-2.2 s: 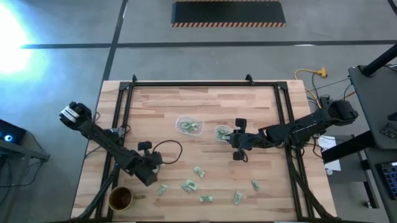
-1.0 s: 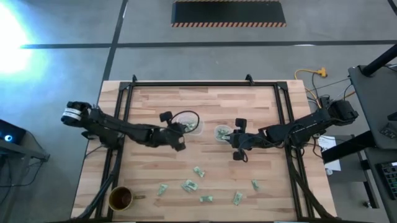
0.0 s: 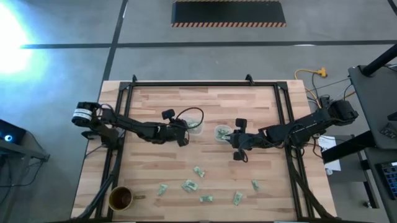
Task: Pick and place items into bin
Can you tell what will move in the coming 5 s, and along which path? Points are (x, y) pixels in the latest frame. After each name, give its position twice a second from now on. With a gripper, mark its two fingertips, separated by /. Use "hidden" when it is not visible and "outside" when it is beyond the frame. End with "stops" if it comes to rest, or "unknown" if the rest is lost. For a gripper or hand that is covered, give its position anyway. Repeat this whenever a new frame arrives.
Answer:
robot's left gripper: (185, 121)/(186, 123) (187, 127)/(188, 132) (191, 145)/(191, 150) (198, 164)/(196, 169) (203, 172)/(201, 176) (201, 172)/(199, 177) (201, 170)/(199, 175) (200, 170)/(200, 171) (202, 160)/(202, 160) (198, 130)/(198, 130) (192, 121)/(192, 121)

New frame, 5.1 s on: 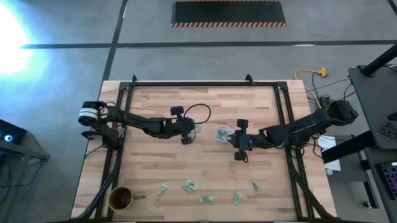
robot's left gripper: (192, 121)/(192, 121) (190, 119)/(191, 121) (191, 121)/(192, 125) (192, 143)/(192, 148) stops
robot's right gripper: (227, 139)/(228, 137) (228, 139)/(228, 137) (227, 141)/(228, 139) (229, 166)/(228, 163) (244, 193)/(243, 191) (252, 184)/(252, 181) (255, 185)/(255, 183) (254, 186)/(254, 183) (254, 185)/(254, 185) (250, 182)/(250, 182) (236, 164)/(236, 164)

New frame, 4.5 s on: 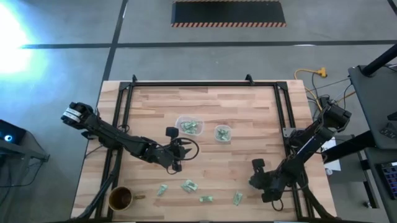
robot's right gripper: (250, 182)/(250, 182) (236, 164)/(236, 164) (227, 132)/(227, 132) (224, 130)/(224, 130) (224, 131)/(225, 129) (224, 143)/(225, 138) (235, 176)/(234, 173) (241, 200)/(239, 198) (236, 202)/(234, 199) (237, 201)/(235, 196) (237, 199)/(236, 198)

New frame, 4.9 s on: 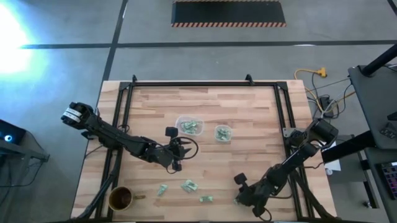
green wrapped candy: (238, 199) (232, 177) (227, 155) (224, 145) (221, 137) (220, 131) (220, 132) stops
robot's left gripper: (190, 142)/(191, 147) (190, 142)/(191, 147) (191, 142)/(191, 147) (191, 142)/(191, 147) (191, 142)/(191, 147) (191, 142)/(191, 147) (191, 142)/(191, 147) (191, 142)/(191, 147) (191, 146)/(191, 150) (190, 157)/(189, 162) (181, 180)/(180, 185)
robot's right gripper: (237, 200)/(236, 198) (233, 192)/(233, 192) (227, 157)/(227, 157) (223, 132)/(223, 132) (218, 129)/(218, 129) (220, 129)/(220, 129) (221, 130)/(221, 130) (221, 131)/(221, 130) (221, 133)/(221, 128) (228, 143)/(228, 138) (231, 150)/(230, 146)

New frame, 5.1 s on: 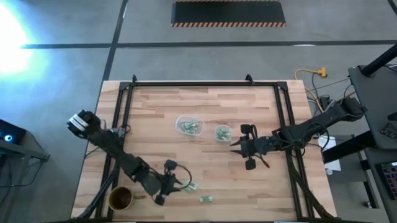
green wrapped candy: (187, 188) (187, 188) (187, 188) (188, 184) (190, 175) (195, 144) (194, 124) stops
robot's left gripper: (182, 185)/(181, 190) (188, 185)/(187, 189) (188, 187)/(187, 191) (188, 188)/(188, 188) (191, 176)/(191, 176) (196, 141)/(196, 141) (193, 120)/(193, 120) (190, 119)/(191, 123) (180, 142)/(181, 147) (170, 171)/(170, 177) (166, 182)/(166, 187)

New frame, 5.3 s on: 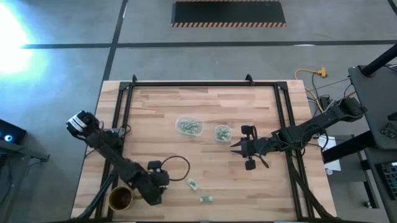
robot's left gripper: (167, 183)/(167, 189) (165, 189)/(165, 194) (163, 190)/(163, 190) (177, 170)/(177, 170) (184, 134)/(184, 134) (188, 122)/(188, 122) (187, 118)/(187, 121) (189, 126)/(190, 132) (189, 145)/(189, 150) stops
robot's right gripper: (231, 150)/(231, 147) (231, 150)/(231, 147) (231, 150)/(231, 147) (230, 150)/(230, 147) (230, 150)/(230, 147) (230, 150)/(230, 148) (231, 150)/(230, 148) (230, 163)/(229, 161) (225, 193)/(223, 191) (215, 201)/(213, 199) (215, 204)/(210, 199)

